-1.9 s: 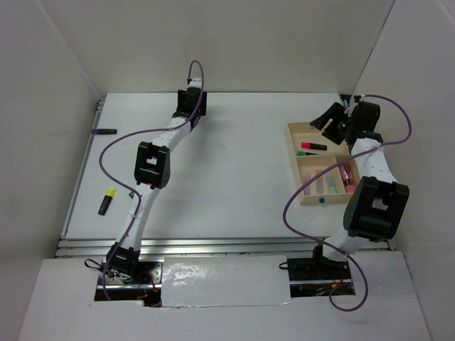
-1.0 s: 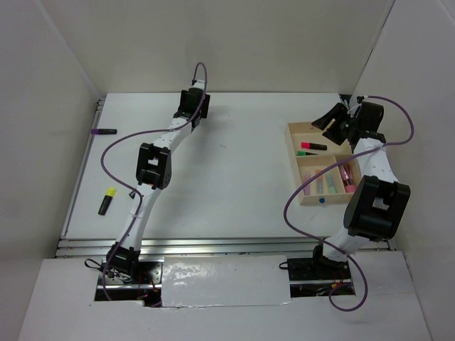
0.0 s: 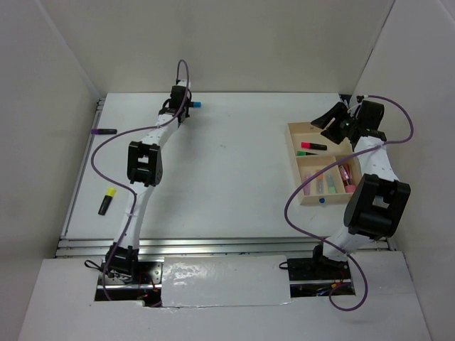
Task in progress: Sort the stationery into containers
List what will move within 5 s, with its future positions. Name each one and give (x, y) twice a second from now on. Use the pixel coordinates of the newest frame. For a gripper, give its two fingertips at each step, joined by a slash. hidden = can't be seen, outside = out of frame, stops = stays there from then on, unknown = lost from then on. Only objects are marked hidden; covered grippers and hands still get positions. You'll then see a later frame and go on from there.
robot's left gripper: (179, 111)/(183, 112) (179, 119)/(181, 119) (188, 98)/(188, 98) (188, 96)/(188, 96) (185, 96)/(185, 96) (185, 102)/(185, 102) (186, 111)/(186, 111) (184, 101)/(184, 101) (186, 95)/(186, 95) (183, 103)/(183, 103) (177, 114)/(190, 108)

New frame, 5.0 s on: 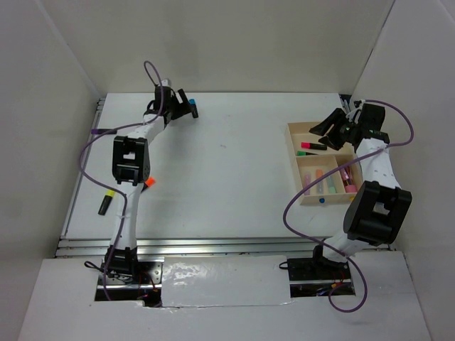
blue-capped black highlighter: (194, 108) (194, 108) (194, 108) hidden hidden hidden (191, 136) (198, 134) (216, 146) (227, 154) (244, 149)
robot's left gripper: (176, 114)/(191, 108) (166, 101)/(181, 96) (198, 105)/(207, 104) (191, 115)/(202, 114) (190, 115)/(197, 114) (188, 115)/(193, 114) (185, 139)/(191, 138) (191, 142)/(197, 141) (209, 153)/(214, 153) (219, 160)/(224, 160) (199, 149)/(217, 147)
robot's right gripper: (311, 131)/(319, 139) (311, 133)/(319, 141) (315, 133)/(324, 141) (319, 135)/(327, 144) (324, 136)/(332, 145) (326, 137)/(333, 146) (308, 146)/(315, 154) (269, 155)/(278, 160) (232, 144)/(241, 151) (222, 145)/(228, 150) (243, 138)/(244, 140)

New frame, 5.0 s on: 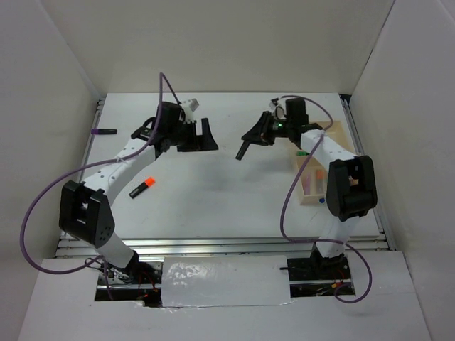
blue-capped black highlighter: (244, 148) (314, 125) (317, 145) (322, 148) stops
purple-capped black highlighter: (104, 131) hidden (104, 131) (104, 131) (104, 131) (104, 131) (104, 131) (104, 136) (104, 142) (103, 147) (102, 148)
robot's left gripper: (199, 148)/(217, 147) (130, 135)/(151, 130) (85, 129)/(105, 122) (88, 118)/(103, 122) (93, 123)/(105, 128) (99, 123)/(101, 122) (102, 122)/(102, 122) (103, 128)/(103, 128) (110, 141)/(110, 141) (99, 146)/(104, 145) (84, 130)/(102, 127)
robot's right gripper: (243, 138)/(245, 140) (320, 113)/(322, 115) (314, 129)/(326, 136) (312, 126)/(325, 133) (314, 119)/(327, 126) (312, 124)/(325, 131) (312, 125)/(325, 132) (311, 125)/(324, 132) (312, 127)/(325, 134) (311, 131)/(323, 138) (310, 134)/(321, 140)

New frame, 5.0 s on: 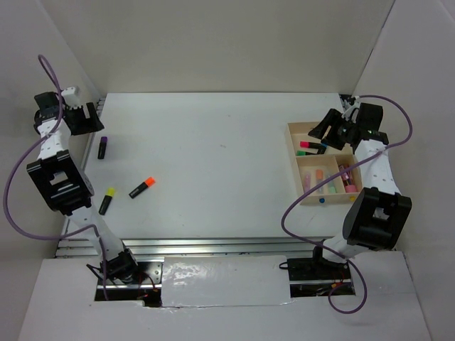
purple-capped black highlighter: (102, 148) (102, 148) (102, 148) (121, 145) (173, 147) (216, 150) (229, 150) (285, 133) (310, 133) (308, 138) (307, 138)
robot's left gripper: (84, 130)/(102, 127) (87, 143)/(104, 141) (98, 149)/(109, 148) (116, 145)/(121, 145) (183, 135)/(187, 136) (217, 150)/(220, 152) (220, 151)/(224, 153) (147, 135)/(168, 137) (96, 166)/(114, 175) (98, 200)/(111, 205) (105, 203)/(115, 206)
robot's right gripper: (310, 134)/(321, 140) (310, 134)/(322, 140) (310, 136)/(321, 142) (306, 134)/(322, 141) (261, 130)/(276, 129) (219, 145)/(232, 146) (219, 142)/(222, 143) (300, 113)/(303, 114) (309, 130)/(319, 132) (311, 127)/(327, 131) (306, 128)/(321, 131)

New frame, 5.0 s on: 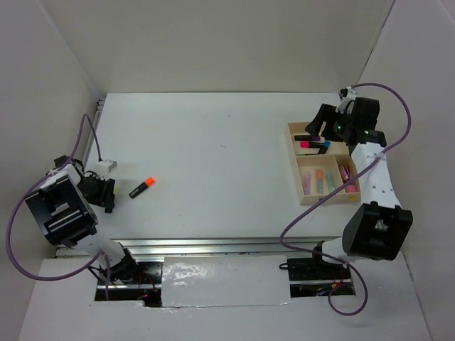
yellow-capped black highlighter: (111, 200) (137, 184) (197, 143) (220, 145) (243, 139) (302, 125) (319, 131) (324, 133) (324, 134) hidden (324, 134)
orange-capped black highlighter: (142, 188) (143, 188) (143, 188) (143, 188) (143, 188) (143, 188) (143, 188) (143, 188) (146, 184) (169, 163) (203, 153)
robot's left gripper: (106, 203)/(115, 206) (132, 186)/(137, 188) (194, 145)/(197, 149) (221, 147)/(224, 150) (202, 135)/(212, 142) (150, 154)/(169, 161) (127, 168)/(146, 173) (124, 188)/(141, 194) (134, 189)/(141, 192) (160, 172)/(165, 174) (203, 157)/(207, 159)
robot's right gripper: (306, 128)/(321, 131) (289, 135)/(303, 137) (247, 137)/(258, 135) (220, 131)/(229, 129) (241, 123)/(243, 124) (317, 108)/(319, 109) (317, 117)/(327, 122) (322, 107)/(334, 111) (304, 128)/(313, 132) (275, 131)/(285, 134) (226, 145)/(235, 146)

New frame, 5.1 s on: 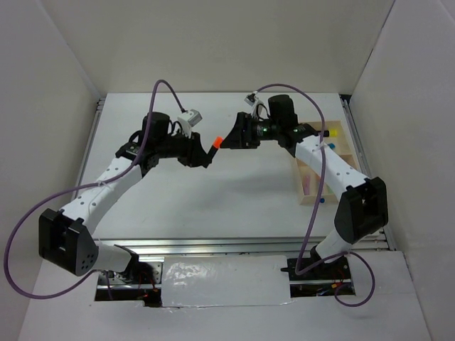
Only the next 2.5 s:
orange-capped black highlighter: (213, 152) (232, 150) (275, 131) (314, 126) (308, 149) (307, 151)
robot's left gripper: (208, 158)/(212, 161) (214, 161)/(219, 164) (177, 145)/(197, 151) (159, 150)/(180, 155) (148, 153)/(168, 154) (132, 169)/(154, 171)
robot's right gripper: (220, 145)/(229, 146) (217, 146)/(219, 146) (287, 116)/(290, 117) (316, 118)/(319, 119) (315, 115)/(329, 120) (321, 146)/(343, 143)

